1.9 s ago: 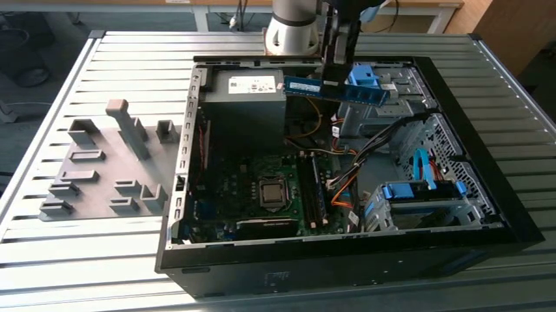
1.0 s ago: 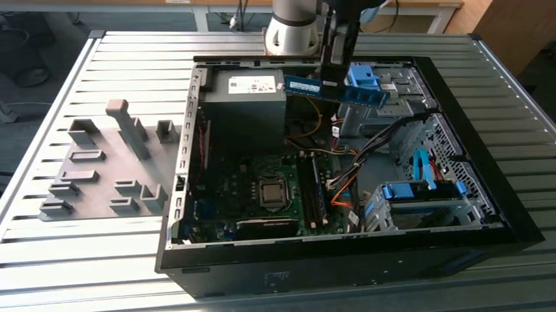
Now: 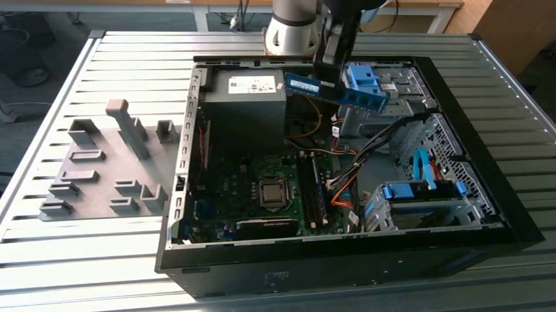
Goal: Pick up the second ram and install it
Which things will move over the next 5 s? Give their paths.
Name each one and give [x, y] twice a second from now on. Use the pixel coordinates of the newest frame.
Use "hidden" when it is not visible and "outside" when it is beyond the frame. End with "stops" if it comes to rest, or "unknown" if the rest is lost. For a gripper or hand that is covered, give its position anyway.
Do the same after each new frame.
blue RAM stick: [335, 92] [335, 93] [335, 94] [334, 95] [334, 96] [333, 98] [333, 99] [332, 100] stops

